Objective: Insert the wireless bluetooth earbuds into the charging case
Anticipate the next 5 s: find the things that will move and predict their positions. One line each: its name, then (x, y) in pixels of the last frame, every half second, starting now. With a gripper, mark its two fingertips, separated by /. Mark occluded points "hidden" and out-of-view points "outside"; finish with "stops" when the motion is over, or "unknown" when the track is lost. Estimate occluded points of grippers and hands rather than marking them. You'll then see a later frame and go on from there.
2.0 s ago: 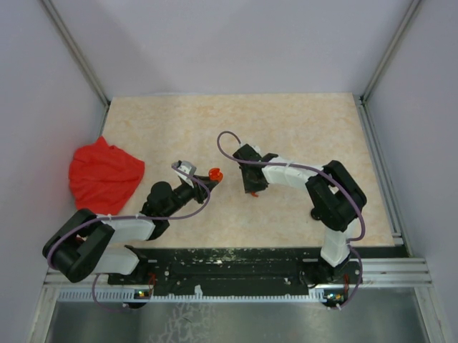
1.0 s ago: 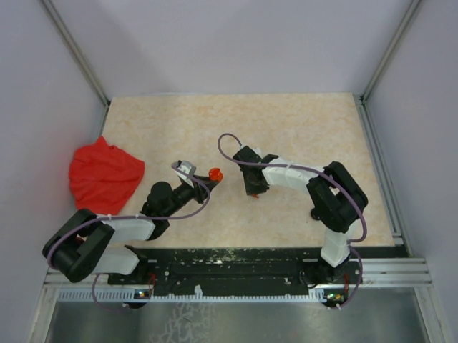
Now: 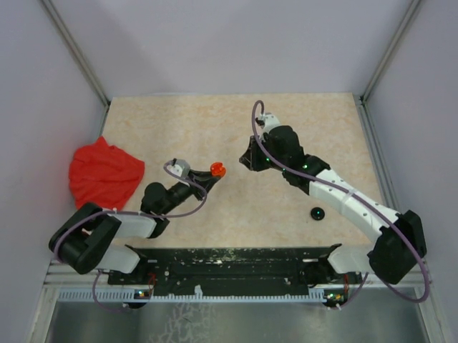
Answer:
robot's right gripper: (241, 159)/(243, 159) (225, 160)/(226, 159) (218, 165)/(220, 164) (217, 168)/(219, 167) stops

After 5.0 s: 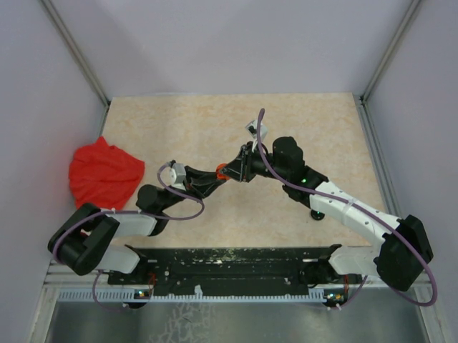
orange charging case: (223, 171) (222, 171) (222, 171) (218, 168) (204, 160) (171, 157) (151, 159) (153, 159) (155, 160) stops
orange earbud: hidden hidden (216, 175) (213, 207) (197, 200) (194, 199) (194, 199) hidden hidden hidden hidden
robot's left gripper: (224, 174)/(225, 178) (223, 174)/(225, 177) (223, 174)/(225, 177) (222, 172)/(224, 175) (207, 162)/(210, 164) (171, 157)/(175, 157) (152, 162)/(156, 162) (154, 162)/(158, 163) stops
robot's right gripper: (220, 170)/(222, 168) (220, 169)/(223, 167) (220, 169)/(224, 167) (223, 167)/(227, 165) (230, 174)/(238, 170) (215, 189)/(222, 183) (192, 189)/(199, 183) (187, 200)/(194, 192) (203, 200)/(209, 193) (202, 203)/(207, 196) (196, 199)/(200, 194)

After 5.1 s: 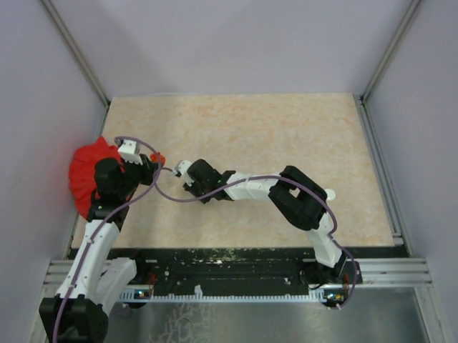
orange charging case: (157, 159) (171, 160) (191, 161) (217, 161) (225, 157) stops
robot's left gripper: (157, 162)/(161, 163) (170, 164)/(173, 165) (197, 166)/(199, 168) (217, 164)/(218, 167) (226, 161)/(228, 165) (227, 161)/(229, 165) (227, 160)/(228, 164) (228, 162)/(230, 166) (228, 162)/(230, 166) (228, 162)/(230, 165) (225, 160)/(227, 163)
robot's right gripper: (197, 198)/(199, 195) (213, 196)/(215, 194) (224, 165)/(227, 163) (231, 152)/(234, 150) (222, 156)/(225, 154) stops

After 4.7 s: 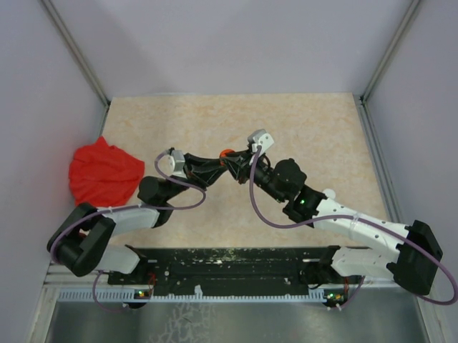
orange charging case: (227, 156) (225, 156) (224, 156) (224, 155) (223, 155) (221, 155) (219, 157) (217, 156) (218, 158) stops
robot's left gripper: (228, 161)/(229, 164) (225, 160)/(227, 164) (225, 160)/(227, 164) (224, 159)/(226, 162) (223, 159)/(225, 162) (221, 160)/(223, 163) (218, 161)/(221, 164) (216, 159)/(219, 162) (217, 161)/(219, 164) stops
robot's right gripper: (222, 156)/(225, 153) (221, 156)/(224, 154) (221, 155)/(223, 153) (222, 155)/(225, 153) (221, 154)/(224, 153) (218, 156)/(221, 154) (218, 157)/(221, 156) (214, 156)/(217, 155) (215, 159)/(217, 157) (212, 162)/(218, 158) (214, 163)/(220, 158)

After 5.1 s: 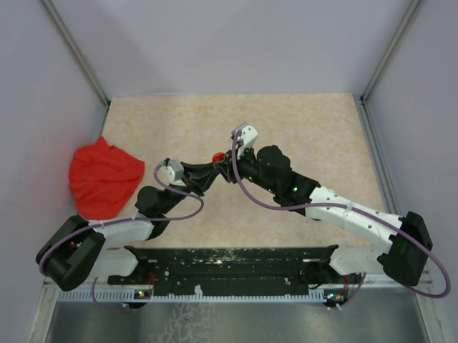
orange charging case: (219, 159) (222, 163) (228, 170) (229, 173) (228, 176) (228, 179) (229, 184) (229, 185) (239, 182) (264, 175) hidden
robot's left gripper: (219, 163)/(221, 166) (218, 163)/(221, 166) (226, 172)/(227, 176) (229, 178)/(230, 182) (226, 174)/(227, 178) (227, 177)/(227, 181) (227, 183)/(227, 186) (228, 185)/(227, 189) (218, 164)/(224, 184) (180, 150)/(201, 163) (168, 148)/(190, 158)
robot's right gripper: (215, 163)/(221, 158) (224, 158)/(231, 154) (229, 169)/(242, 154) (226, 185)/(231, 171) (229, 180)/(235, 166) (234, 189)/(239, 176) (230, 194)/(232, 181) (229, 191)/(230, 187) (232, 183)/(234, 179) (271, 181)/(275, 181) (302, 193)/(306, 195)

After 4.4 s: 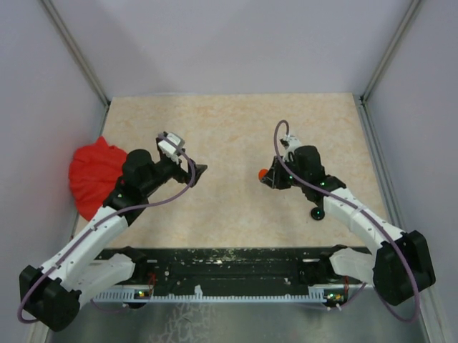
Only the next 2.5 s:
orange charging case: (264, 175) hidden hidden (315, 200) stops
robot's left gripper: (186, 150)/(206, 165) (169, 148)/(191, 159) (168, 148)/(190, 158) (166, 146)/(188, 157) (151, 143)/(176, 152) (127, 146)/(155, 149)
robot's right gripper: (263, 178)/(266, 178) (300, 191)/(304, 193) (307, 196)/(310, 198) (308, 187)/(321, 197) (322, 162)/(344, 172) (335, 160)/(363, 168)

